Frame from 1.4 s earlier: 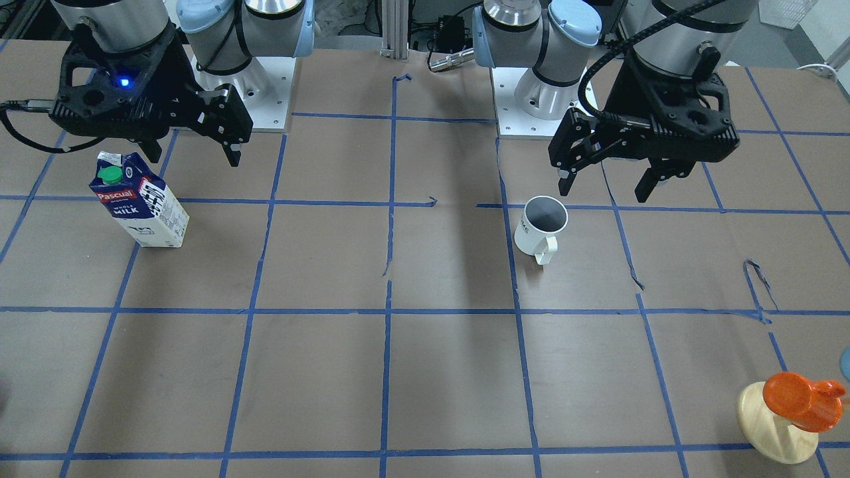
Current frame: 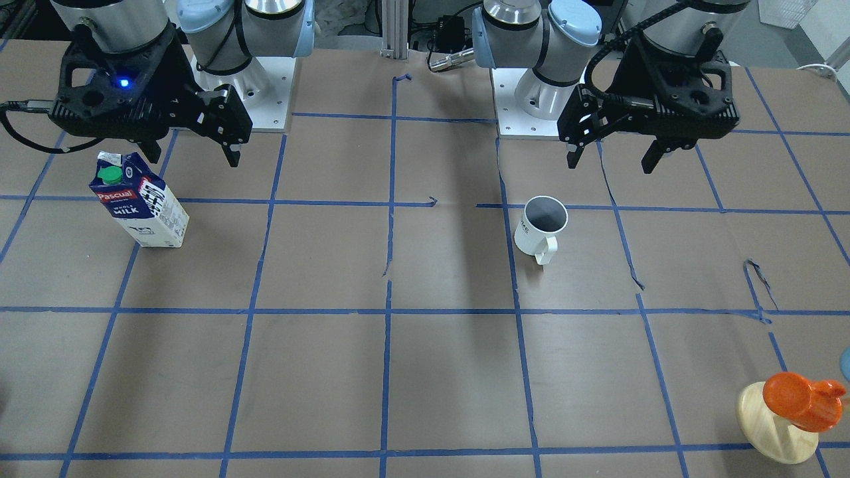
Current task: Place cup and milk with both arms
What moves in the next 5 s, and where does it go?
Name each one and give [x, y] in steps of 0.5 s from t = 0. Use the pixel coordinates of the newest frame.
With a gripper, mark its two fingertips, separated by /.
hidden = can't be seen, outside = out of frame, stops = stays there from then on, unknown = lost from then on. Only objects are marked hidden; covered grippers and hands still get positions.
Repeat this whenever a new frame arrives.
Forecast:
white mug: [541, 228] [541, 228] [541, 228] [541, 228] [539, 230] [533, 237] [528, 244] [492, 274] [444, 313] [396, 352] [395, 360]
robot's left gripper: [641, 171]/[574, 167] [628, 177]/[564, 173] [621, 182]/[560, 179] [602, 222]/[552, 221] [580, 231]/[539, 229] [555, 236]/[533, 235] [544, 248]/[542, 248] [487, 266]/[485, 266] [421, 310]/[418, 310] [408, 356]/[406, 356] [413, 362]/[410, 362]

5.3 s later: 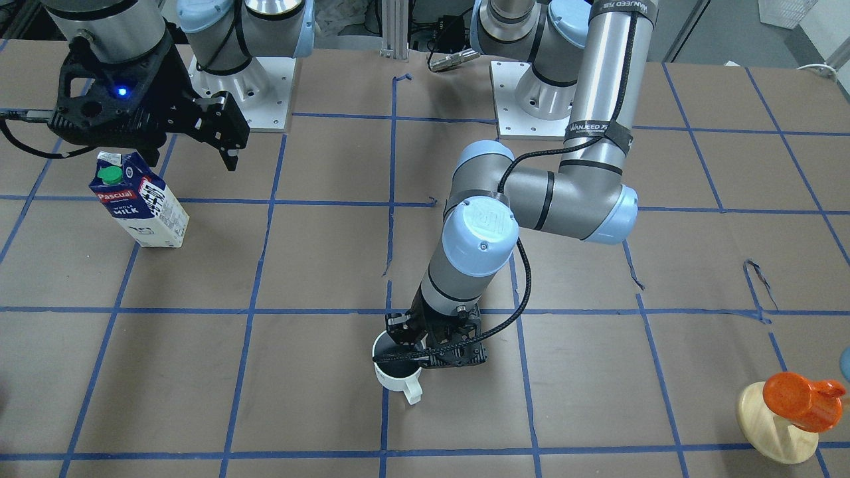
blue and white milk carton: [141, 202] [141, 202] [141, 202] [141, 202] [141, 202] [141, 202] [141, 202] [131, 206] [132, 241] [141, 298] [212, 337]
robot's left gripper: [414, 363]/[410, 363] [477, 340]/[430, 341] [608, 271]/[548, 269] [636, 189]/[572, 188] [621, 185]/[558, 184] stops
robot's right gripper: [219, 167]/[141, 161] [218, 168]/[140, 162] [185, 171]/[106, 165] [91, 175]/[12, 172] [91, 177]/[23, 179] [110, 180]/[50, 182] [119, 182]/[66, 184] [105, 185]/[80, 186] [88, 192]/[62, 192] [98, 253]/[68, 254] [198, 320]/[169, 320]

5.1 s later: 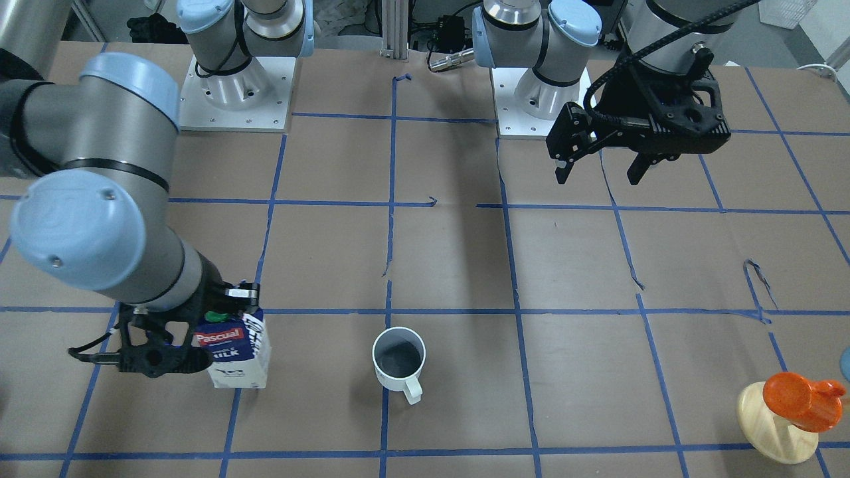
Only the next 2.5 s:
blue and white milk carton: [235, 347] [276, 347] [317, 348] [340, 348] stops
robot's right gripper: [235, 323]/[207, 322] [311, 319]/[285, 317] [332, 332]/[307, 329] [334, 332]/[299, 329] [325, 281]/[254, 275] [291, 182]/[216, 177]

